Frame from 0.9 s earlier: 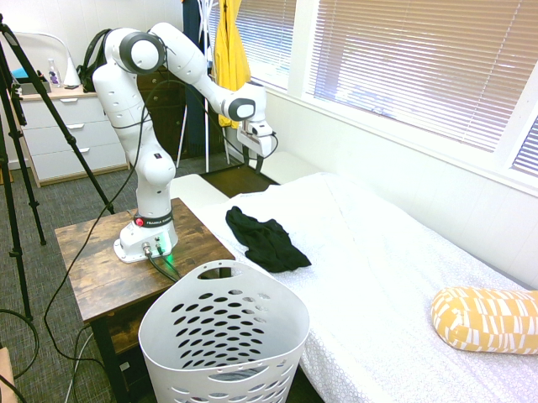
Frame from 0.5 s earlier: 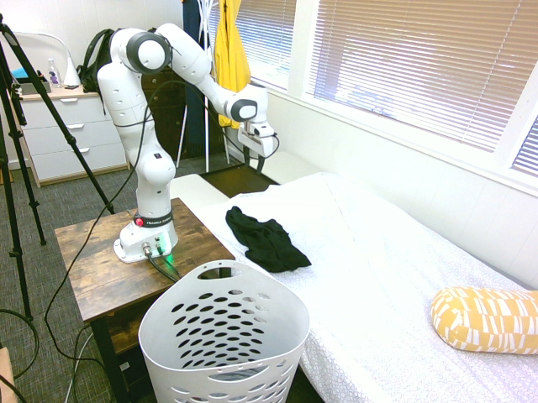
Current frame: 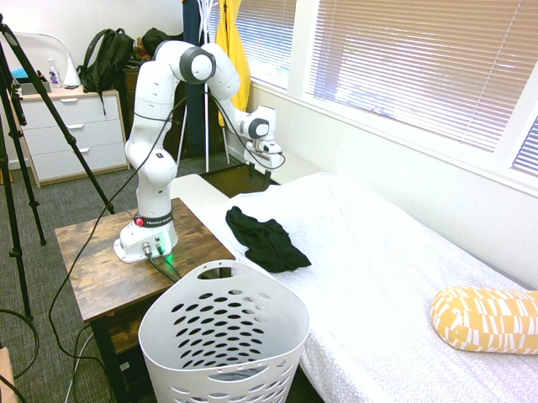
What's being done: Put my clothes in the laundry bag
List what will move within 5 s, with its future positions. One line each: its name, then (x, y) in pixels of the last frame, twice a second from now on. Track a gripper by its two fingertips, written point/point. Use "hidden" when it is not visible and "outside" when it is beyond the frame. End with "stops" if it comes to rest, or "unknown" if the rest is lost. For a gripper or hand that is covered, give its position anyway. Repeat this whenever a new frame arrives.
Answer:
black garment: (266, 241) (266, 241) (266, 241) (266, 241) (266, 241) (268, 242) (268, 242) (269, 242) (270, 242) (269, 239) (272, 228)
gripper: (265, 188)/(254, 182) (260, 200)/(249, 195) (245, 201)/(232, 196) (241, 210)/(227, 206) (248, 221)/(234, 217) (255, 222)/(241, 219) (256, 221)/(243, 218) (256, 221)/(247, 219) (255, 220)/(251, 219) (254, 211)/(253, 210) (273, 184)/(272, 184)

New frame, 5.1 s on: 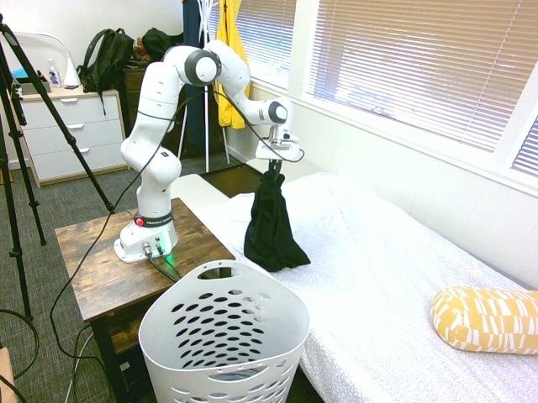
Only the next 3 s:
black garment: (272, 227) (276, 209) (264, 186) (245, 235) (228, 285) (230, 350) (228, 369)
gripper: (275, 180)/(274, 180) (284, 156)/(283, 156) (270, 118)/(270, 118) (242, 141)/(242, 141) (231, 225)/(231, 225) (228, 271)/(227, 271) (265, 251)/(261, 247)

